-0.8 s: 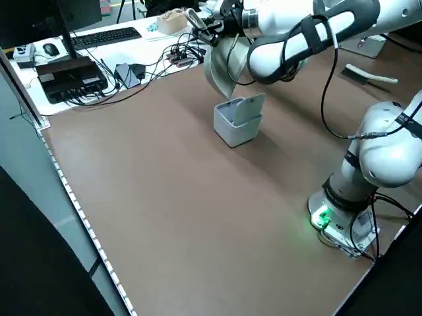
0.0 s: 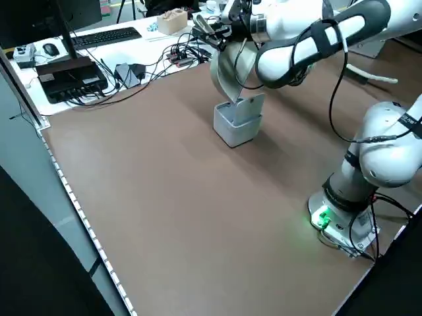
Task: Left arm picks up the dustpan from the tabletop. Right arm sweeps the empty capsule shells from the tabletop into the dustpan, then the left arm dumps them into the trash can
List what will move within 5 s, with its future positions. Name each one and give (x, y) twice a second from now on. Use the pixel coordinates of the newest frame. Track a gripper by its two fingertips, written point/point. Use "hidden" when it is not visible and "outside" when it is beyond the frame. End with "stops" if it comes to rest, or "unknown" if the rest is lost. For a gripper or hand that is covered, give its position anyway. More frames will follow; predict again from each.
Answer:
pale green dustpan: (229, 65) (233, 61) (234, 61) (233, 62) (226, 66) (216, 71) (212, 67) (206, 67) (197, 74) (188, 80) (184, 90)
black robot gripper: (204, 36)/(210, 31) (210, 32)/(216, 27) (211, 32)/(217, 28) (210, 34)/(216, 29) (200, 42)/(205, 36) (186, 53)/(191, 46) (177, 55)/(181, 48) (169, 62)/(172, 55) (162, 74)/(165, 68) (155, 86)/(157, 80) (154, 98)/(155, 92)

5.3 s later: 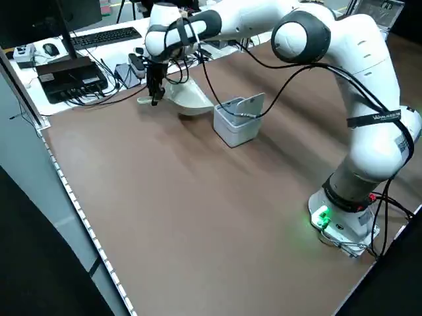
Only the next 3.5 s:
pale green dustpan: (183, 97) (182, 102) (179, 106) (176, 109) (172, 113) stops
black robot gripper: (154, 105)/(155, 99) (153, 110)/(153, 104) (151, 113)/(151, 107) (147, 116)/(147, 110) (144, 119)/(144, 113) (156, 96)/(160, 91) (174, 64)/(183, 59) (185, 43)/(198, 38)

